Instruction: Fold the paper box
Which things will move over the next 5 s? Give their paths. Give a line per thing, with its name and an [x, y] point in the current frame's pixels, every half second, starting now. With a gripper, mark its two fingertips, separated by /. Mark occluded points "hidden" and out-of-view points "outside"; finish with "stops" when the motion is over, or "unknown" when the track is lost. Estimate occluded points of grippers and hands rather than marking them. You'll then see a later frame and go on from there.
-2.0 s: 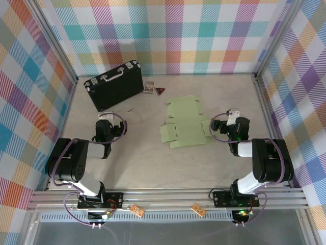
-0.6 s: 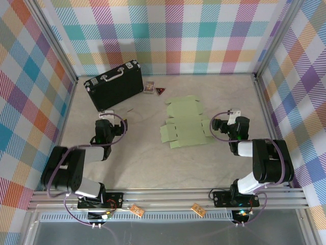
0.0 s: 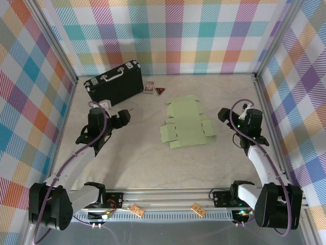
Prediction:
light green paper box: [187, 123] [187, 123] [187, 122] [187, 122] [188, 122] [190, 122] [190, 122] [190, 122] [190, 121] [188, 121] [200, 112]
robot's left gripper: [113, 117]/[127, 113] [177, 119]/[181, 119] [180, 125]/[182, 125] [181, 123]/[183, 124] [182, 125]/[183, 125] [183, 125]/[184, 125] [183, 125]/[184, 125] [183, 125]/[184, 125] [184, 125]/[185, 125] [182, 126]/[184, 126] [167, 109]/[175, 112]
robot's right gripper: [222, 111]/[235, 120] [201, 130]/[211, 137] [193, 148]/[201, 158] [196, 142]/[201, 153] [195, 136]/[199, 147] [205, 131]/[209, 142] [207, 136]/[212, 147] [205, 132]/[208, 143] [204, 133]/[206, 140] [204, 137]/[204, 137] [207, 111]/[207, 111]

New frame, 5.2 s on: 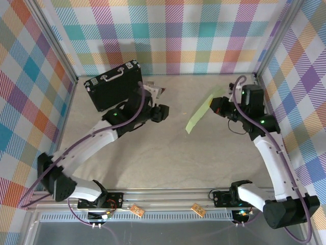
light green paper box: [204, 108] [197, 119] [182, 137] [177, 143] [178, 143] [176, 143] [168, 140] [159, 135] [155, 134] [153, 132] [152, 131]
robot's left gripper: [156, 106]/[166, 109] [142, 133]/[152, 135] [112, 143]/[125, 141] [113, 147]/[128, 144] [128, 149]/[144, 148] [140, 143]/[152, 141] [147, 144]/[148, 144] [137, 143]/[137, 143] [135, 142]/[135, 142] stops
robot's right gripper: [210, 103]/[210, 103] [196, 109]/[196, 109] [162, 143]/[163, 143] [161, 154]/[165, 145] [174, 158]/[179, 155] [175, 157]/[178, 155] [175, 148]/[178, 147] [159, 146]/[167, 142] [179, 151]/[190, 153] [165, 151]/[171, 159] [160, 148]/[164, 156]

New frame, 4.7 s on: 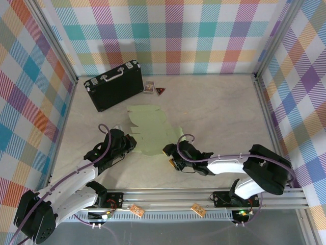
light green paper box: [152, 131] [152, 131] [158, 122] [160, 129] [156, 143] [154, 147] [153, 142] [151, 139] [146, 146] [139, 150] [136, 151]
robot's left gripper: [134, 141]/[134, 140] [134, 141]/[134, 141] [118, 140]/[132, 133] [122, 102]/[138, 106] [145, 112]/[153, 128] [158, 123]/[161, 140] [163, 129]/[165, 140] [165, 134]/[166, 137] [165, 135]/[165, 136] [154, 134]/[154, 135] [147, 140]/[148, 140]
robot's right gripper: [164, 151]/[170, 160] [160, 150]/[161, 153] [171, 121]/[171, 122] [178, 128]/[178, 127] [176, 131]/[176, 131] [175, 134]/[175, 133] [171, 134]/[171, 134] [169, 138]/[169, 137] [170, 143]/[168, 137] [183, 145]/[187, 126] [185, 133]/[189, 121]

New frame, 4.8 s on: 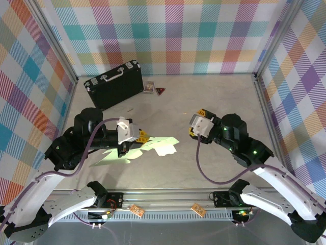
light green paper box: [135, 150] [136, 153] [138, 153] [139, 152] [140, 153] [141, 151] [142, 147] [144, 145] [146, 146] [149, 146] [151, 145]
robot's left gripper: [148, 137]/[148, 138] [148, 141]/[148, 142] [149, 141]/[149, 142] [152, 140]/[152, 141] [152, 141]/[152, 142] [153, 137]/[153, 137] [151, 126]/[152, 127] [147, 122]/[147, 122] [149, 122]/[149, 123] [150, 124]/[150, 125] [150, 126]/[150, 127]
robot's right gripper: [190, 127]/[197, 114] [180, 146]/[181, 133] [179, 140]/[181, 129] [174, 148]/[175, 136] [171, 148]/[171, 146] [172, 142]/[172, 142] [184, 131]/[193, 115] [187, 129]/[194, 121] [175, 140]/[177, 127] [171, 142]/[170, 134] [171, 139]/[171, 138]

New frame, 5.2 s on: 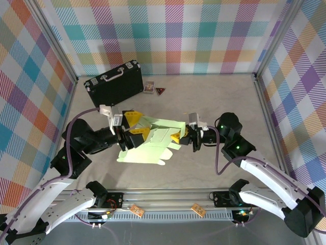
light green paper box: [151, 141] [161, 146] [164, 158] [164, 159] [163, 162] [164, 166] [163, 163] [162, 159] [160, 153] [159, 146] [160, 147]
robot's left gripper: [144, 116]/[149, 129] [109, 126]/[122, 141] [123, 142]/[129, 155] [134, 155]/[135, 169] [142, 152]/[142, 163] [143, 154]/[143, 167] [142, 156]/[142, 167] [146, 153]/[146, 158] [145, 154]/[145, 154] [142, 148]/[142, 148] [143, 149]/[143, 149]
robot's right gripper: [172, 135]/[172, 135] [181, 140]/[181, 139] [183, 150]/[183, 149] [184, 150]/[184, 150] [183, 149]/[183, 149] [182, 148]/[182, 148] [182, 148]/[182, 148] [182, 149]/[182, 148] [182, 152]/[181, 142] [191, 142]/[200, 126] [185, 141]/[191, 130]

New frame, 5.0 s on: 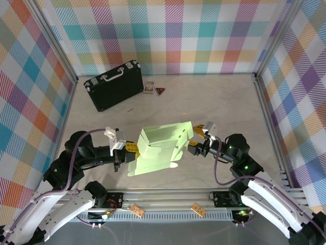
light green paper box: [160, 147] [159, 146] [158, 148] [158, 148] [158, 148] [158, 148] [158, 146] [158, 143] [157, 141] [158, 138] [159, 137]
robot's left gripper: [143, 149]/[143, 149] [142, 148]/[142, 149] [141, 150]/[141, 150] [141, 150]/[141, 150] [142, 151]/[142, 151] [142, 151]/[142, 151] [141, 151]/[141, 151] [141, 151]/[141, 151] [140, 144]/[141, 148] [124, 138]/[137, 148] [123, 111]/[142, 120]
robot's right gripper: [185, 140]/[192, 129] [183, 148]/[187, 135] [188, 135]/[194, 126] [183, 150]/[185, 137] [178, 152]/[178, 141] [174, 153]/[173, 142] [172, 149]/[172, 148] [173, 149]/[173, 147] [173, 146]/[173, 145] [178, 135]/[178, 135] [176, 136]/[176, 136]

